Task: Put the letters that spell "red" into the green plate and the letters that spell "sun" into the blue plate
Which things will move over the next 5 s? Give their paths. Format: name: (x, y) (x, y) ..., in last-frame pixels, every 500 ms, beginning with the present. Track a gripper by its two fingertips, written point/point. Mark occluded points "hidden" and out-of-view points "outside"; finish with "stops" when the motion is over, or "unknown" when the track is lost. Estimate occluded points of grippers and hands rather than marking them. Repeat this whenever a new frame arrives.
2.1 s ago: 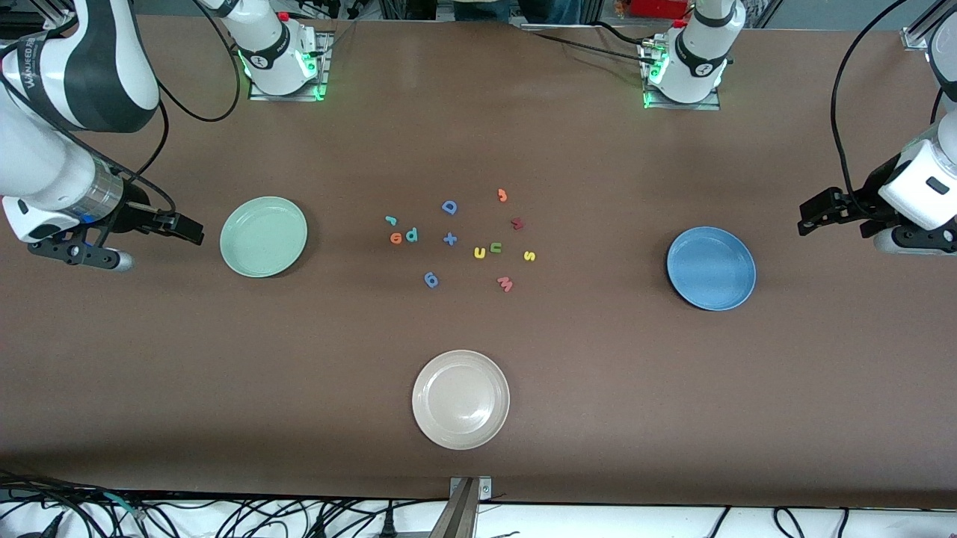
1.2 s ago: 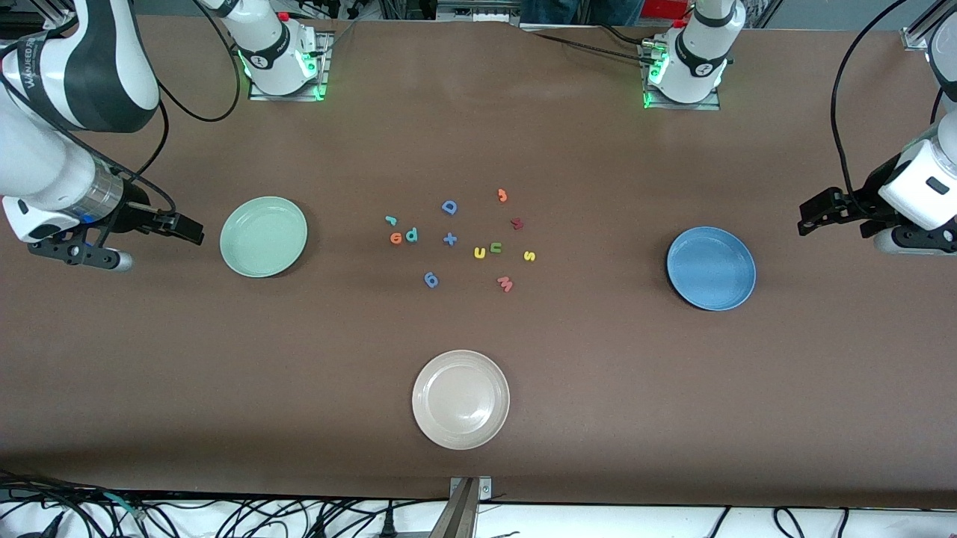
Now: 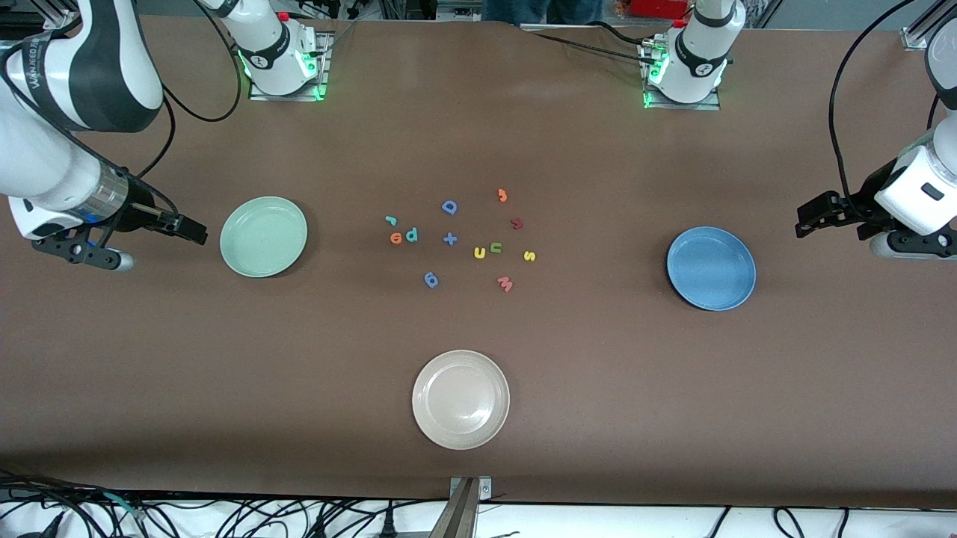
robot's left gripper: (800, 231)/(857, 233) (797, 233)/(854, 235) (718, 246)/(770, 247) (615, 254)/(662, 255) (539, 259)/(581, 259) (521, 264)/(560, 261) (522, 263)/(559, 257) (510, 250)/(547, 247) (513, 251)/(549, 251) (517, 255)/(546, 255) (520, 256)/(537, 256)
robot's right gripper: (156, 227)/(202, 240) (238, 220)/(280, 241) (329, 219)/(364, 245) (380, 222)/(402, 255) (396, 227)/(411, 260) (406, 227)/(419, 259) stops

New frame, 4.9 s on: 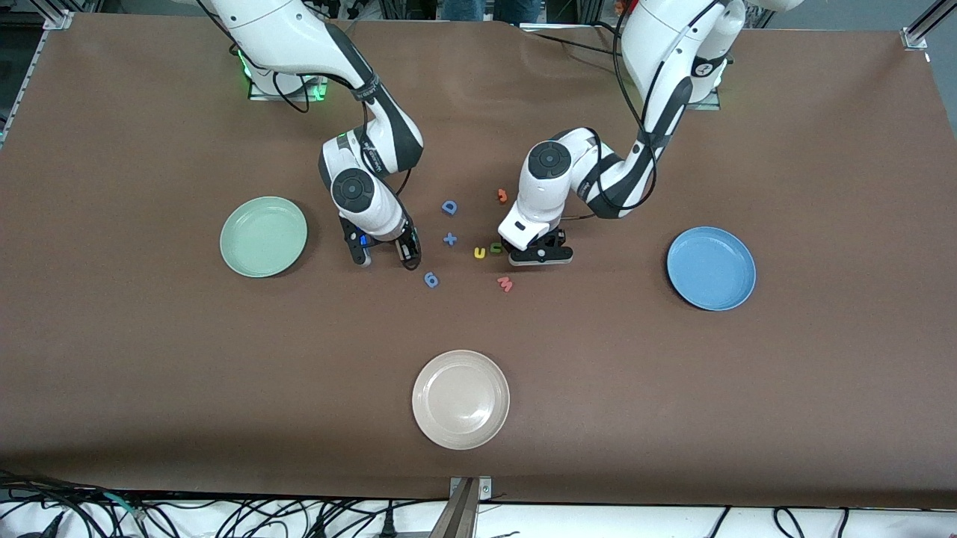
robot's left gripper: (520, 256)/(537, 256) (524, 256)/(535, 256) (539, 271)/(550, 269) (611, 297)/(622, 293) (690, 294)/(702, 292) (700, 283)/(725, 279) (681, 282)/(719, 272) (620, 274)/(651, 249) (575, 273)/(591, 237) (526, 262)/(533, 225) (516, 269)/(515, 232)
robot's right gripper: (406, 229)/(416, 255) (411, 237)/(415, 248) (411, 238)/(415, 248) (375, 233)/(380, 243) (295, 222)/(304, 232) (260, 217)/(269, 224) (262, 214)/(270, 221) (267, 211)/(276, 217) (261, 208)/(285, 225) (279, 207)/(309, 230) (323, 223)/(360, 233)

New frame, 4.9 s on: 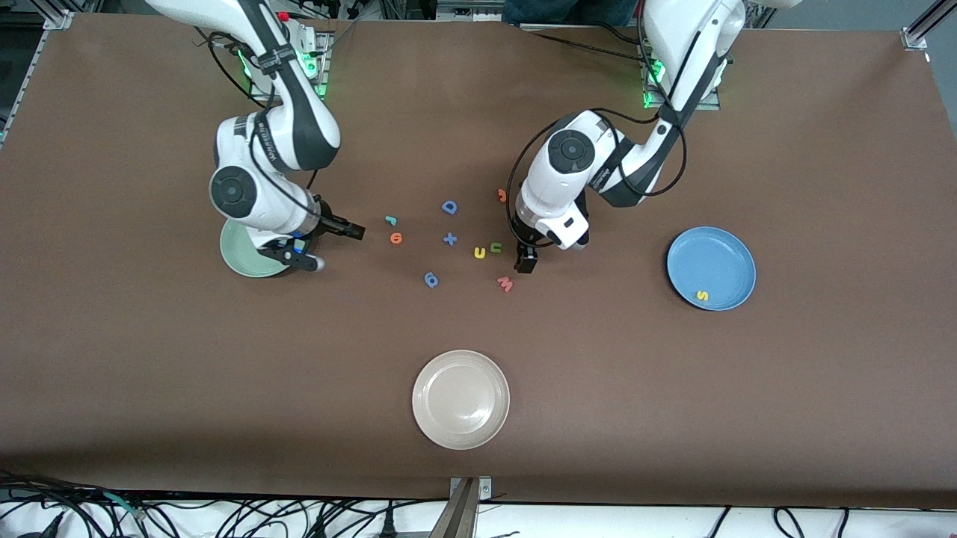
robot's left gripper: (516, 266)/(515, 229) (509, 274)/(506, 239) (501, 266)/(497, 231) (501, 266)/(496, 231) (494, 264)/(490, 230) (493, 263)/(490, 229) (493, 261)/(491, 235) (490, 254)/(489, 245) (494, 259)/(493, 249) (527, 283)/(527, 273) (592, 298)/(596, 288)
robot's right gripper: (320, 221)/(356, 233) (356, 233)/(394, 236) (375, 234)/(407, 234) (381, 241)/(407, 241) (388, 242)/(403, 242) (390, 242)/(401, 242) (350, 238)/(362, 238) (266, 231)/(278, 231) (234, 222)/(246, 223) (237, 214)/(248, 215) (250, 217)/(261, 218)

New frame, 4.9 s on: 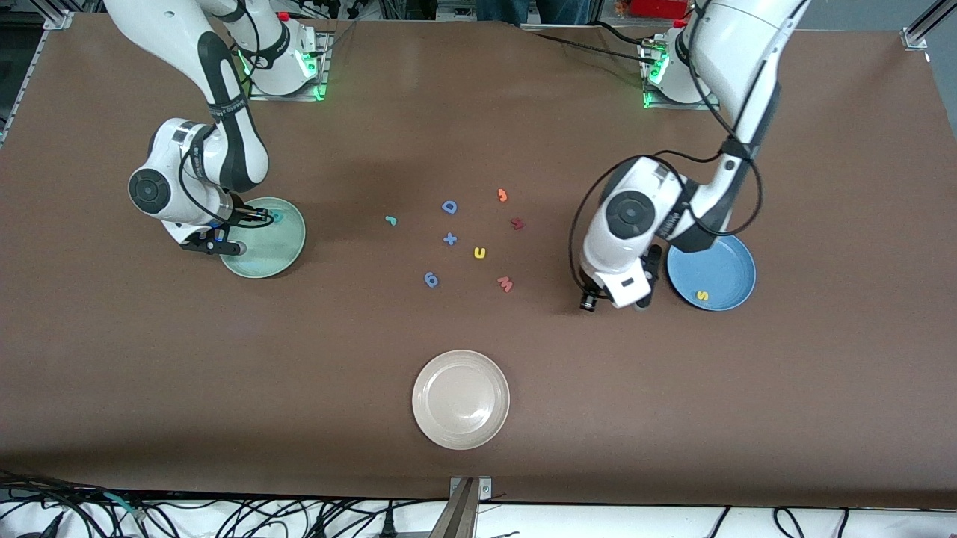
robot's left gripper: (585, 298)/(588, 287) (654, 296)/(661, 287) (704, 276)/(714, 270) (696, 272)/(723, 260) (650, 269)/(688, 257) (565, 257)/(607, 254) (499, 258)/(543, 259) (479, 263)/(519, 266) (467, 259)/(506, 263) (465, 252)/(503, 256) (467, 248)/(505, 252)
robot's right gripper: (250, 217)/(261, 218) (245, 217)/(267, 220) (250, 215)/(280, 219) (296, 215)/(329, 222) (342, 218)/(372, 231) (353, 225)/(389, 227) (355, 231)/(390, 218) (352, 234)/(383, 213) (378, 225)/(401, 198) (375, 233)/(392, 212) (376, 235)/(392, 215)

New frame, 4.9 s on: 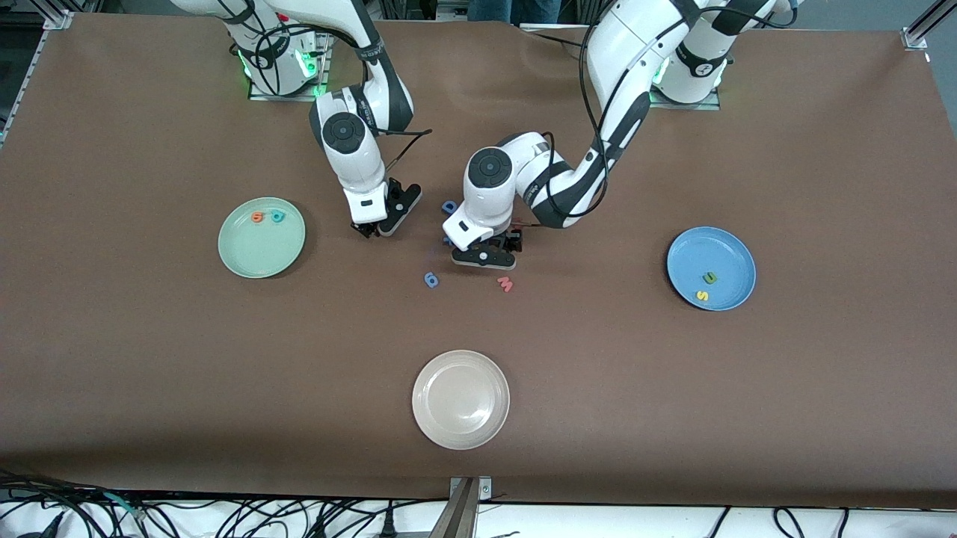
yellow letter n: hidden hidden hidden hidden hidden hidden hidden hidden (652, 335) (664, 318) (681, 295)
robot's left gripper: (468, 248)/(505, 252) (466, 247)/(504, 251) (466, 247)/(503, 251) (470, 246)/(495, 248) (476, 247)/(485, 248) (473, 249)/(483, 250) (484, 265)/(495, 265) (533, 294)/(544, 294) (622, 324)/(633, 324) (685, 308)/(696, 310) (705, 266)/(715, 268)

